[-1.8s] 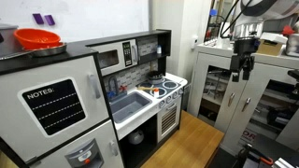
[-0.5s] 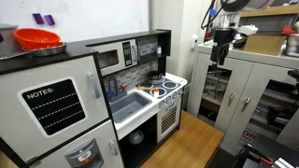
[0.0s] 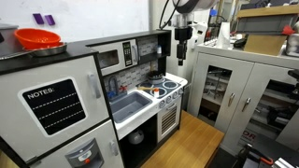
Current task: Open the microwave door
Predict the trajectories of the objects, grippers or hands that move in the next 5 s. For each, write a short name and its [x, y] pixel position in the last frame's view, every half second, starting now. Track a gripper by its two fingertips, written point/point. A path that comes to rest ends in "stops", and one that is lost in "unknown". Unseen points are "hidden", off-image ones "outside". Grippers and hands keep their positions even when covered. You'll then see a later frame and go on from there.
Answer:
gripper: [184, 59]/[181, 65] [180, 59]/[179, 64] [169, 56]/[168, 65] [156, 68]/[148, 79] [160, 72]/[149, 83] [159, 73]/[149, 83] [153, 66]/[141, 75] [155, 62]/[143, 69] [154, 54]/[142, 61] [149, 50]/[137, 55] [145, 51]/[133, 56]

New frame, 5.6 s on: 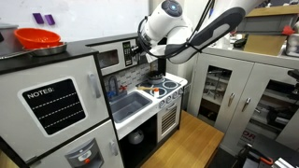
gripper: [139, 52]/[132, 55] [136, 53]/[133, 54] [136, 54]/[133, 55] [139, 55]/[136, 56] [143, 59]/[136, 62] [146, 65]/[130, 73] [161, 73]/[143, 80] [160, 72]/[143, 79] [164, 66]/[146, 72] [175, 52]/[152, 51] [182, 49]/[158, 48]

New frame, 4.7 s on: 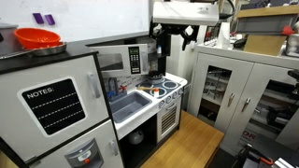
gray toy microwave door: [119, 61] [119, 61] [119, 61] [119, 61] [119, 61] [119, 61] [119, 61] [119, 61] [118, 64] [117, 66] [117, 67]
gripper: [181, 48]/[157, 46] [181, 49]/[158, 47] [181, 39]/[161, 32] [178, 38]/[161, 27] [176, 41]/[159, 33] [166, 42]/[150, 35] [158, 44]/[142, 39] [143, 50]/[125, 46] [128, 50]/[106, 43] [128, 51]/[105, 44] [130, 53]/[108, 46]

